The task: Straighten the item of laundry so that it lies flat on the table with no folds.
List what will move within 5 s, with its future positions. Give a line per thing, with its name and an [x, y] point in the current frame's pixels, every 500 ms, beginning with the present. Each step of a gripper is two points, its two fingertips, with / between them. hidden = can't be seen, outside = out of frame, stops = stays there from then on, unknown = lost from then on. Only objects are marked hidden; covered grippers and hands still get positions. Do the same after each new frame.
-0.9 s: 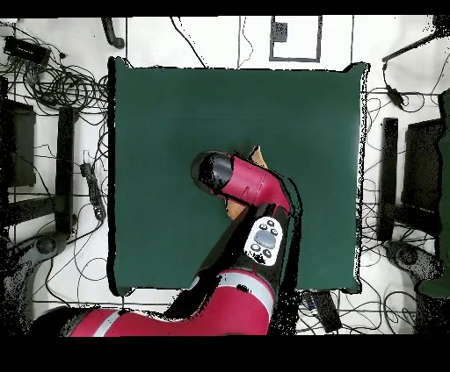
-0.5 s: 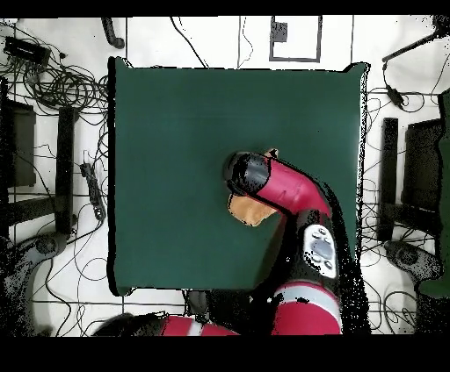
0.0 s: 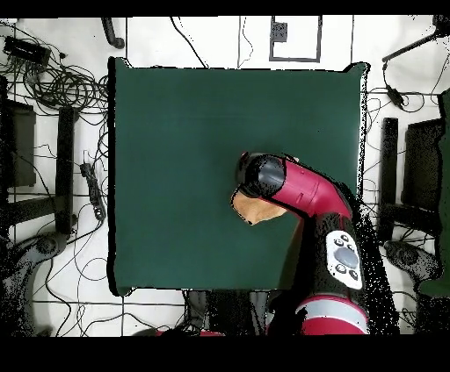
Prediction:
gripper: [260, 166]/[260, 166] [253, 164]/[253, 164] [250, 165]/[250, 165] [251, 163]/[251, 163] stops

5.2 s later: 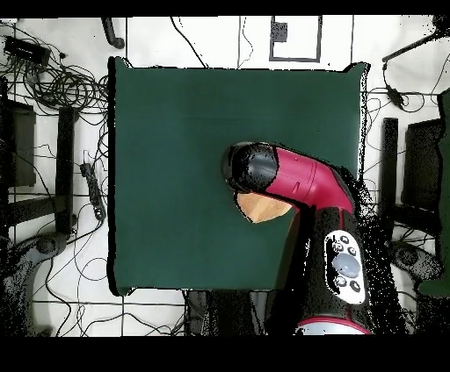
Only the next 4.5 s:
orange cloth: [265, 182] [266, 180] [265, 177] [265, 173] [265, 173] [266, 172] [266, 169] stops
gripper: [251, 160]/[251, 160] [252, 158]/[252, 158] [254, 156]/[254, 156] [257, 151]/[257, 151] [258, 151]/[258, 151] [259, 152]/[259, 152] [262, 150]/[262, 150] [263, 146]/[263, 146] [263, 149]/[263, 149] [265, 150]/[265, 150]

